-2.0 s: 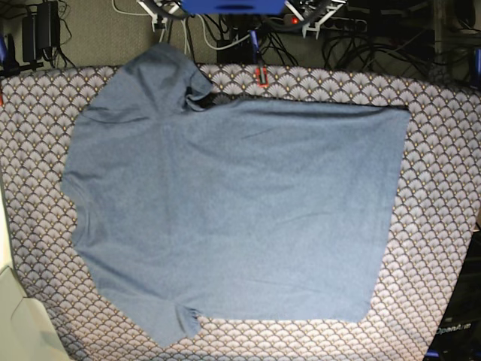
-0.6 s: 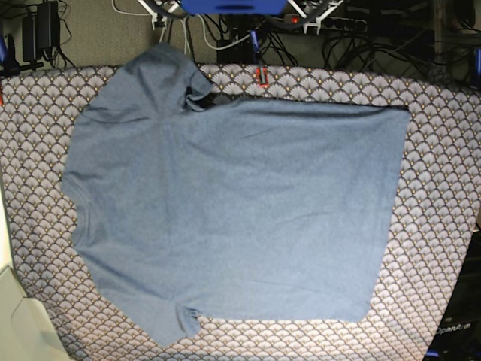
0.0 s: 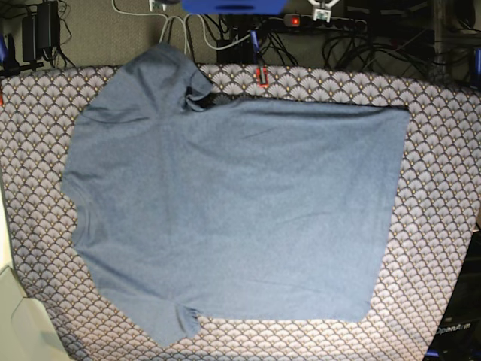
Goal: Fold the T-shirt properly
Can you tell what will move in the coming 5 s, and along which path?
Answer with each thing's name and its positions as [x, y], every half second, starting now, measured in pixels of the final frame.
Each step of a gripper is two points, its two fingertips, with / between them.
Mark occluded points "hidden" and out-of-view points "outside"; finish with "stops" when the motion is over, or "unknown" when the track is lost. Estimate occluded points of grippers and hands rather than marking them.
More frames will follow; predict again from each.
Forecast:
robot's left gripper: outside [321, 14]/[321, 14] [324, 21]/[323, 21] [351, 59]/[345, 58] [373, 90]/[351, 90] [378, 96]/[356, 96] [378, 96]/[356, 96] [379, 100]/[356, 100] [379, 102]/[356, 102] [391, 115]/[369, 117] [404, 104]/[386, 110]
robot's right gripper: outside outside [135, 5]/[134, 5] [132, 55]/[126, 56] [144, 79]/[128, 80] [128, 87]/[113, 86] [120, 87]/[105, 86] [120, 85]/[106, 84] [136, 85]/[132, 85] [136, 89]/[135, 89] [136, 90]/[135, 90]

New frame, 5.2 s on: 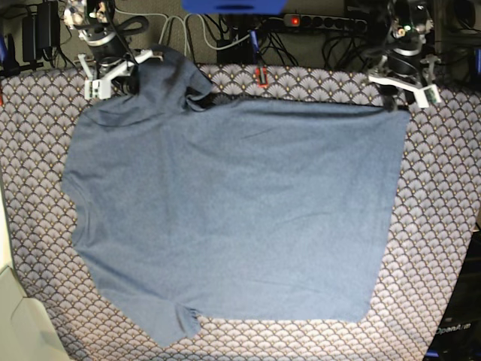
blue T-shirt: [224, 202] [224, 202] [224, 202] [224, 202] [224, 202] [224, 204] [224, 219] [224, 238] [224, 244] [224, 249] [224, 251]
robot's left gripper: [406, 105]/[388, 111] [408, 106]/[390, 114] [407, 115]/[390, 122] [404, 120]/[387, 128] [396, 123]/[395, 124] [386, 139]/[385, 139] [387, 175]/[386, 175] [388, 215]/[387, 216] [384, 240]/[383, 240] [381, 260]/[379, 260] [383, 262]/[381, 262]
robot's right gripper: [136, 91]/[135, 91] [136, 90]/[135, 90] [136, 90]/[135, 90] [135, 90]/[134, 90] [135, 90]/[133, 90] [125, 116]/[123, 116] [110, 159]/[109, 159] [92, 216]/[90, 216] [97, 227]/[96, 227] [103, 231]/[101, 231] [107, 244]/[105, 244]

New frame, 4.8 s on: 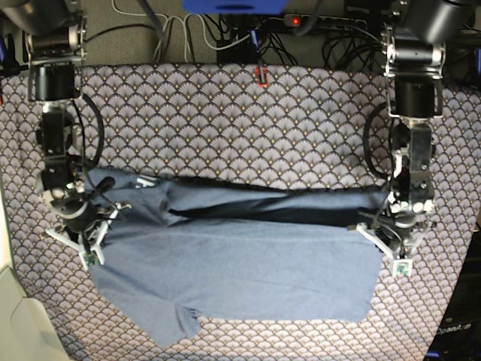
robot's left gripper: [381, 249]/[380, 249] [384, 264]/[383, 264] [374, 280]/[372, 280] [375, 264]/[374, 264] [391, 251]/[378, 251] [403, 223]/[373, 224] [391, 216]/[362, 220] [386, 213]/[360, 217] [375, 215]/[372, 216] stops
robot's right gripper: [102, 244]/[101, 244] [106, 243]/[104, 243] [110, 246]/[108, 247] [109, 243]/[108, 243] [113, 241]/[103, 244] [107, 219]/[88, 227] [105, 206]/[86, 213] [90, 208]/[71, 215] [74, 196]/[56, 201] [79, 175]/[61, 179] [90, 171]/[72, 177]

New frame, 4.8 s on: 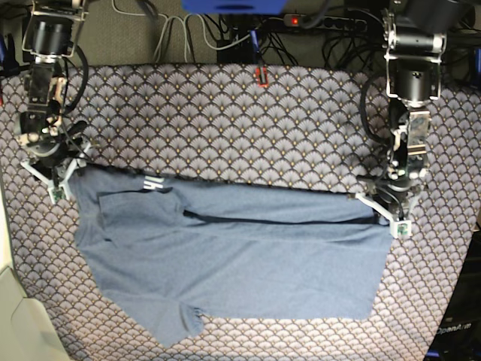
blue T-shirt: [222, 250] [224, 250] [225, 247] [227, 229] [229, 211] [229, 198] [230, 187] [230, 177] stops
robot's left gripper: [378, 214]/[376, 214] [378, 212]/[376, 212] [377, 206]/[375, 206] [382, 191]/[379, 191] [393, 169]/[390, 168] [392, 147]/[389, 146] [394, 131]/[391, 131] [391, 119]/[388, 119] [390, 117]/[388, 116] [399, 116]/[383, 113] [434, 121]/[410, 121]
robot's right gripper: [81, 173]/[63, 178] [94, 172]/[85, 175] [89, 168]/[87, 169] [89, 150]/[87, 151] [77, 130]/[76, 131] [80, 101]/[78, 102] [79, 94]/[78, 95] [66, 97]/[65, 97] [67, 89]/[66, 89] [69, 85]/[62, 90] [45, 106]/[27, 114]

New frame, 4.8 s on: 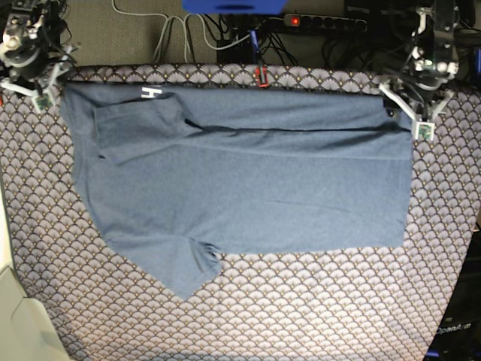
robot's left gripper: [412, 115]/[388, 113] [448, 180]/[423, 183] [428, 211]/[404, 215] [432, 234]/[410, 239] [420, 235]/[397, 237] [419, 234]/[397, 236] [420, 234]/[397, 236] [424, 227]/[403, 230] [401, 237]/[379, 240] [403, 239]/[382, 242] [403, 250]/[381, 255]
robot's right gripper: [63, 85]/[46, 94] [39, 154]/[20, 161] [83, 223]/[66, 230] [103, 233]/[87, 240] [120, 235]/[105, 241] [120, 233]/[105, 237] [119, 230]/[109, 233] [115, 231]/[114, 231] [115, 230]/[114, 230] [115, 230]/[114, 230] [119, 231]/[118, 231]

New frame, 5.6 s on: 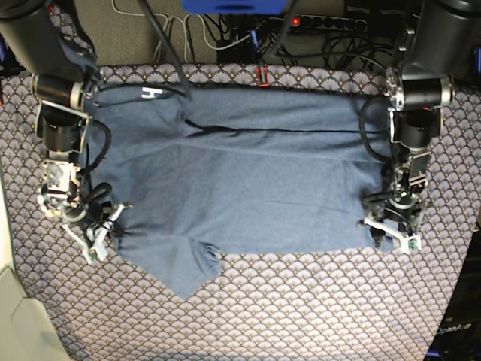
blue T-shirt: [228, 174] [228, 174] [228, 173] [227, 171] [226, 163] [225, 151] [224, 140] [224, 135] [223, 130] stops
robot's left gripper: [395, 237]/[374, 243] [395, 235]/[374, 241] [385, 235]/[383, 236] [383, 233]/[381, 234] [389, 224]/[386, 224] [400, 204]/[397, 205] [399, 184]/[396, 184] [396, 170]/[394, 170] [408, 164]/[405, 165] [414, 154]/[404, 156] [423, 148]/[396, 151]
robot's right gripper: [120, 231]/[119, 231] [120, 231]/[119, 231] [120, 231]/[119, 231] [111, 230]/[109, 230] [102, 213]/[100, 214] [92, 177]/[90, 178] [86, 150]/[84, 151] [71, 140]/[69, 141] [80, 128]/[78, 129] [84, 119]/[73, 123] [83, 121]/[69, 126]

